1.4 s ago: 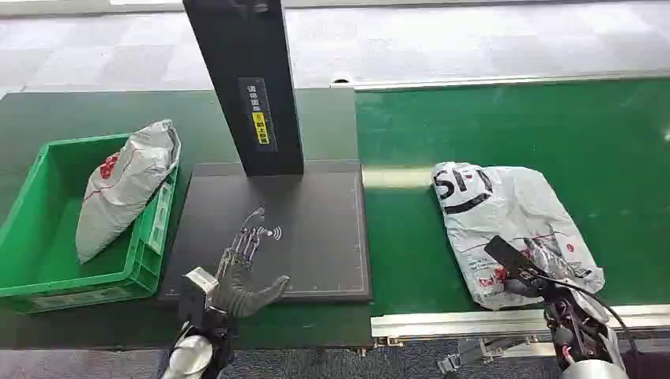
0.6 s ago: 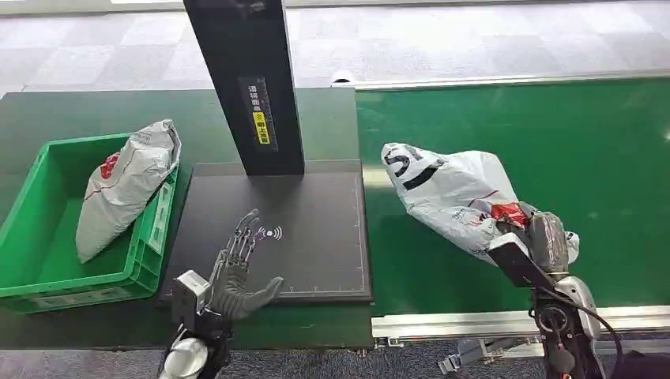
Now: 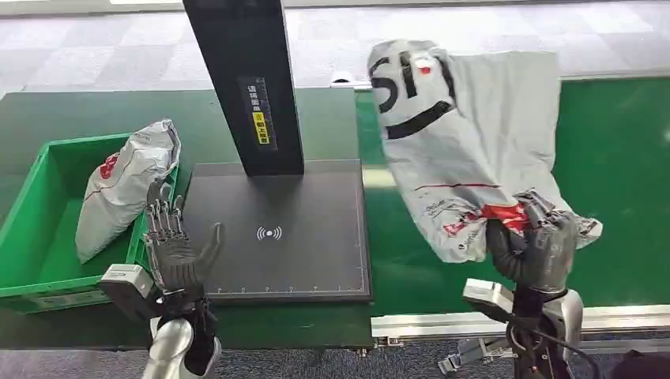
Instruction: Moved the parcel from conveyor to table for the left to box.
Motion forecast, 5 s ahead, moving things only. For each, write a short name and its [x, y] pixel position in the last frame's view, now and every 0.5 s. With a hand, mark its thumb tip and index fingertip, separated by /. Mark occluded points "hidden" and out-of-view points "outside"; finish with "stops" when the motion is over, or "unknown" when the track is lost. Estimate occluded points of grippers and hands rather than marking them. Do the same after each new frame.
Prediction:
grey mailer bag with black SF logo: [476, 150] [408, 179] [339, 208] [295, 227] [281, 235] [280, 241] [281, 248] [281, 255] [279, 256] [280, 253] [285, 244]
grey mailer bag with red print: hidden hidden hidden hidden hidden hidden hidden hidden [666, 190] [665, 197] [664, 203]
left robot hand: [220, 225]/[166, 185] [202, 212]/[142, 177] [185, 199]/[118, 169] [184, 193]/[115, 164] [196, 195]/[131, 163] [232, 215]/[182, 169] [283, 246]/[252, 177] [325, 274]/[314, 193] [330, 286]/[339, 231] [324, 286]/[344, 250] [319, 292]/[338, 267]
right robot hand: [493, 222]/[520, 199] [422, 244]/[437, 221] [352, 266]/[354, 243] [313, 271]/[312, 245] [299, 263]/[293, 209] [310, 248]/[307, 177] [334, 231]/[347, 159] [357, 218]/[385, 144] [376, 216]/[410, 140] [381, 214]/[415, 141] [384, 213]/[416, 147]

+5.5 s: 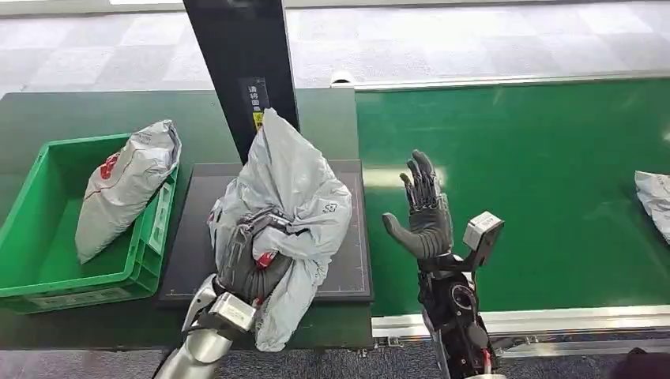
grey mailer bag with black SF logo: [280, 221] [201, 185] [76, 173] [62, 172] [37, 169] [38, 174] [39, 179] [44, 181] [67, 173] [89, 164] [103, 160]
grey mailer bag with red print: [663, 209] [662, 214] [660, 219] [659, 223] [657, 227] [653, 229] [649, 232] [645, 235] [638, 236] [631, 237] [624, 238]
left robot hand: [283, 257]/[292, 227] [188, 237]/[144, 206] [107, 220]/[55, 207] [85, 152]/[51, 138] [58, 135]/[22, 131] [53, 134]/[18, 130] [48, 133]/[14, 129] [51, 131]/[14, 125] [86, 127]/[34, 111] [121, 124]/[53, 96] [143, 122]/[65, 89]
right robot hand: [385, 216]/[415, 152] [384, 217]/[414, 156] [382, 220]/[411, 162] [379, 224]/[408, 166] [376, 227]/[405, 170] [374, 226]/[402, 169] [372, 225]/[399, 168] [370, 224]/[396, 167] stops

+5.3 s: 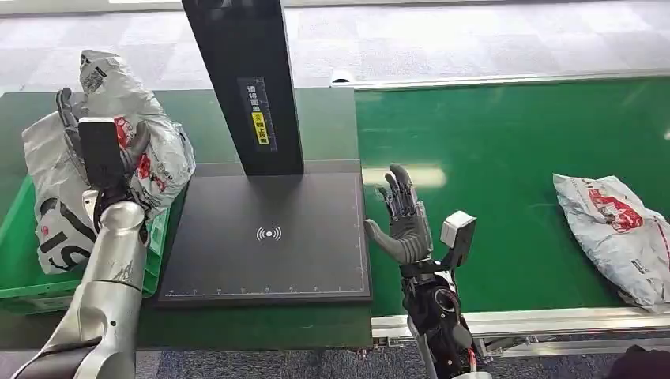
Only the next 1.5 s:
grey mailer bag with black SF logo: [103, 161] [89, 173] [86, 191] [87, 191]
grey mailer bag with red print: [620, 239] [611, 238] [606, 240] [598, 241]
left robot hand: [143, 124]/[66, 90] [50, 113]/[2, 160] outside [76, 116]/[4, 110]

